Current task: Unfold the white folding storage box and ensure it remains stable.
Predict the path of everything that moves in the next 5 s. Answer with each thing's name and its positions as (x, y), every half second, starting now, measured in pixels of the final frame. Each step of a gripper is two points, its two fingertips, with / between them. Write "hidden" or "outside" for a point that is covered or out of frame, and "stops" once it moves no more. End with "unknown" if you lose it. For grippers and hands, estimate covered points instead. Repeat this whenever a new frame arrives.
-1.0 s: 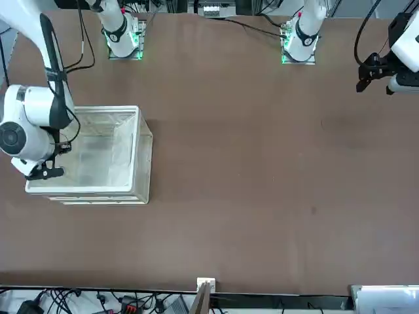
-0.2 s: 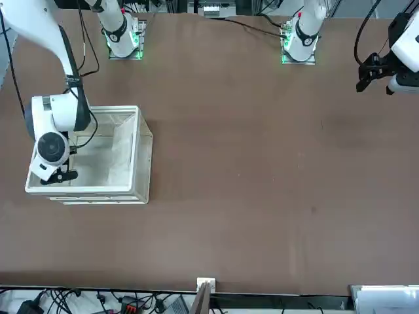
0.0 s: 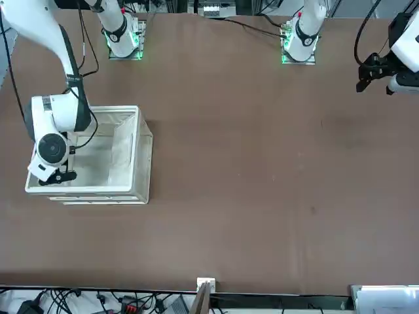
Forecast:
left gripper: (75, 152)/(75, 148) (79, 155)/(79, 152) (93, 162)/(93, 158) (106, 168)/(106, 165) (118, 170)/(118, 167) (123, 171)/(123, 168) (126, 172)/(126, 169) (128, 173)/(128, 169) (130, 173)/(131, 169) (131, 174)/(132, 170) (119, 176)/(120, 172)

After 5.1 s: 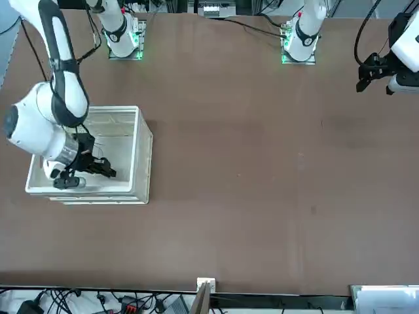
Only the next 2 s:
left gripper: (115, 176)/(116, 173) (90, 156)/(90, 152) (76, 142)/(76, 138) (61, 128)/(62, 124) (46, 114)/(48, 110)

